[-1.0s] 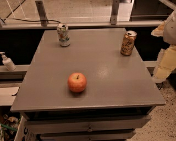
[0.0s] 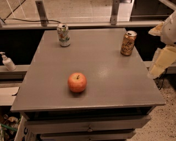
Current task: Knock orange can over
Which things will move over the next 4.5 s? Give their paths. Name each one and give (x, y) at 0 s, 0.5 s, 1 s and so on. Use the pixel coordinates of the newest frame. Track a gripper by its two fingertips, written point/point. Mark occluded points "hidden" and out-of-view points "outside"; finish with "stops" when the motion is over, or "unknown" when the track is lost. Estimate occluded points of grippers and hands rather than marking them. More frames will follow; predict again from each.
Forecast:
orange LaCroix can: (128, 43) (128, 43) (128, 43) (128, 43) (128, 43) (128, 43) (128, 43) (124, 45) (111, 55) (111, 59)
robot gripper: (151, 77)/(149, 33) (148, 68)/(151, 31) (145, 61)/(151, 31) (141, 58)/(147, 31) (136, 54)/(143, 31) (132, 51)/(138, 32) (128, 52)/(133, 34) (126, 56)/(127, 35) (125, 62)/(120, 38) (126, 65)/(118, 39)

